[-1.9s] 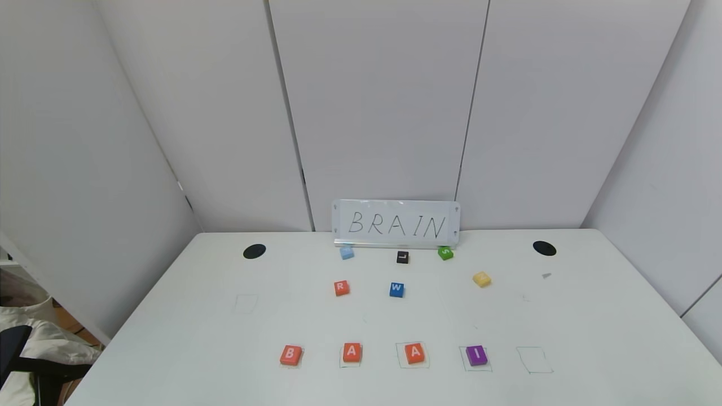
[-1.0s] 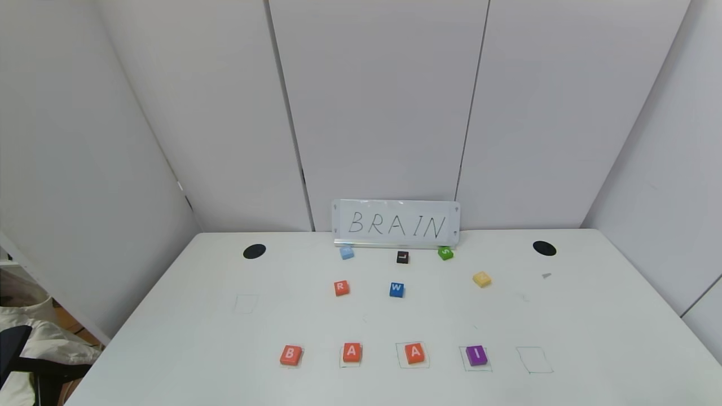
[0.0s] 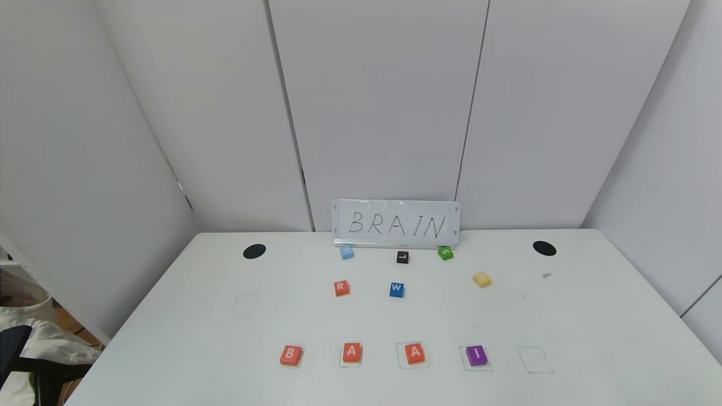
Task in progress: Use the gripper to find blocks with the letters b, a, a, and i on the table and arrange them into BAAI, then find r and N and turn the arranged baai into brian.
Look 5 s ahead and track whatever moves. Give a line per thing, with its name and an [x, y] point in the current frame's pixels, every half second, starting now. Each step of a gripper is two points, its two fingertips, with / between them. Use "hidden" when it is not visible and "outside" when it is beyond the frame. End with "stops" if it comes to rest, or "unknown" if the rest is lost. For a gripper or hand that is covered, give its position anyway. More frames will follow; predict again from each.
robot's left gripper: outside outside outside outside/[17, 405] outside/[31, 311] [6, 273]/[95, 279] [46, 261]/[132, 267] [78, 279]/[165, 274] [165, 284]/[248, 274] [232, 313]/[309, 304] [292, 329]/[360, 322]
robot's right gripper: outside outside outside outside outside outside [702, 229]/outside [700, 251]/outside [712, 252]/outside [710, 255]/outside [710, 258]/outside

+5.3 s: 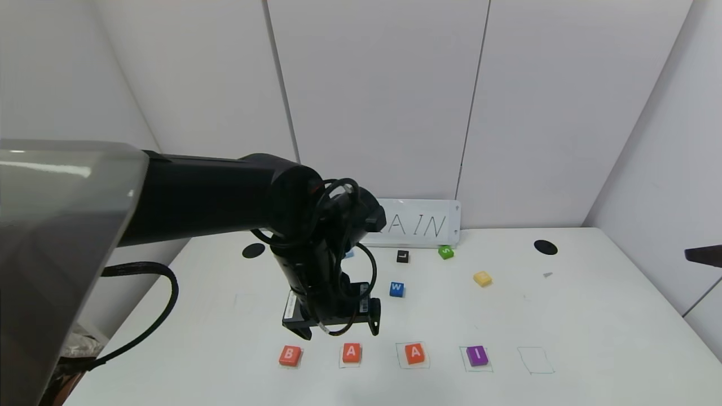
red letter A block: [352, 353] [352, 353] [352, 353] [352, 353] [352, 353] [352, 353] [352, 353] [352, 353] [354, 352] [355, 349] [334, 327]
robot's left gripper: [310, 338]/[373, 332] [318, 347]/[377, 343] [319, 357]/[376, 355] [325, 355]/[379, 353] [326, 351]/[378, 350] [330, 348]/[381, 347] [330, 350]/[380, 348] [345, 350]/[364, 349] [347, 350]/[361, 350] [347, 345]/[361, 345] [331, 320]/[346, 319]

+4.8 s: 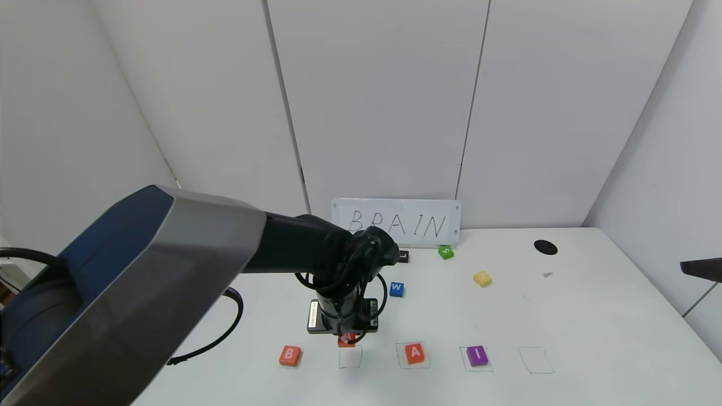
red letter A block: [347, 337] [313, 311] [264, 296] [233, 292] [236, 299] [240, 302] stops
robot's left gripper: [340, 333]/[354, 333] [305, 307]/[320, 306] [256, 292]/[271, 291] [226, 291]/[240, 290] [229, 297]/[243, 297] [234, 301]/[246, 300] [236, 300]/[249, 298] [236, 302]/[249, 301] [227, 303]/[256, 301] [221, 302]/[261, 298] [215, 301]/[260, 296]

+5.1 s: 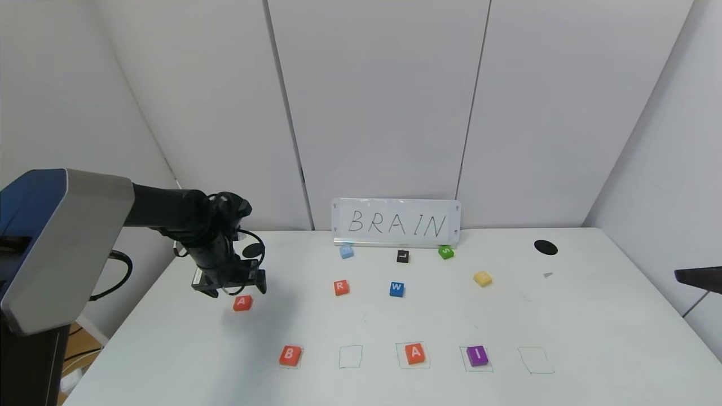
robot's left gripper: [215, 298]/[261, 293] [229, 286]/[280, 273] [270, 288]/[320, 274] [300, 285]/[346, 272] [306, 283]/[349, 272] [311, 289]/[352, 276] [312, 289]/[353, 278] [314, 290]/[354, 280] [323, 289]/[349, 283] [335, 289]/[346, 287] [335, 289]/[346, 287]
robot's right gripper: [696, 283]/outside [698, 283]/outside [699, 284]/outside [701, 285]/outside [700, 288]/outside [699, 289]/outside [699, 290]/outside [699, 293]/outside stops

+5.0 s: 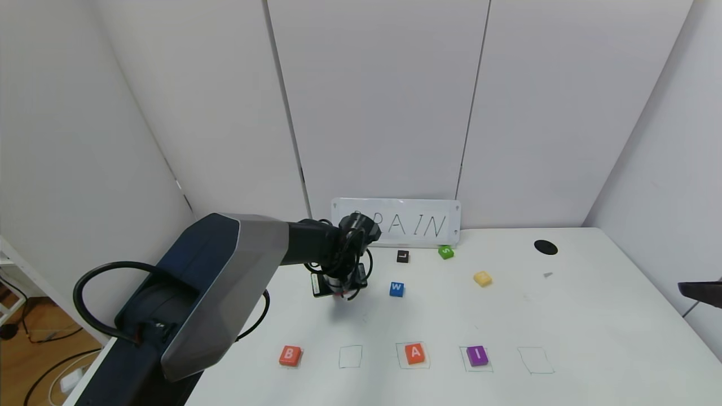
robot's left gripper: [335, 289]/[346, 287] [335, 289]/[347, 287] [340, 304]/[353, 303] [339, 329]/[353, 329] [338, 355]/[353, 354] [338, 363]/[352, 362] [341, 362]/[355, 361] [342, 362]/[356, 361] [342, 363]/[356, 362] [331, 363]/[367, 361] [325, 357]/[372, 354]

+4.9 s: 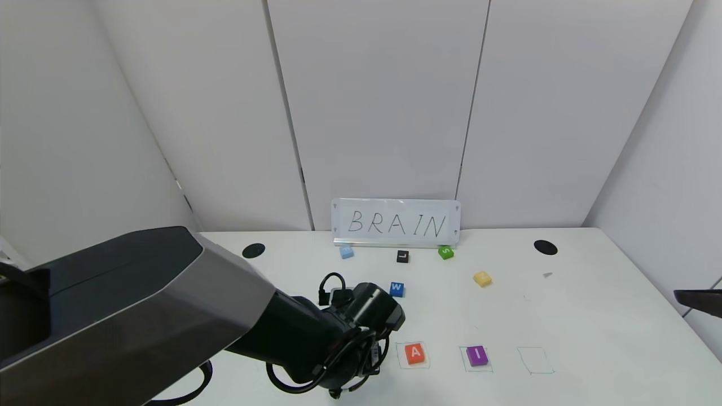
robot's left gripper: [326, 359]/[371, 356] [316, 317]/[367, 318] [284, 270]/[339, 276] [238, 240]/[302, 249] [192, 236]/[263, 244] [175, 225]/[249, 231] [173, 225]/[247, 230] stops
robot's right gripper: [697, 304]/outside [697, 304]/outside [688, 303]/outside [665, 285]/outside [651, 291]/[717, 264] [643, 289]/[713, 268] [649, 296]/[718, 273] [627, 284]/[694, 262] [581, 266]/[659, 270] [538, 244]/[609, 266] [508, 233]/[566, 262]

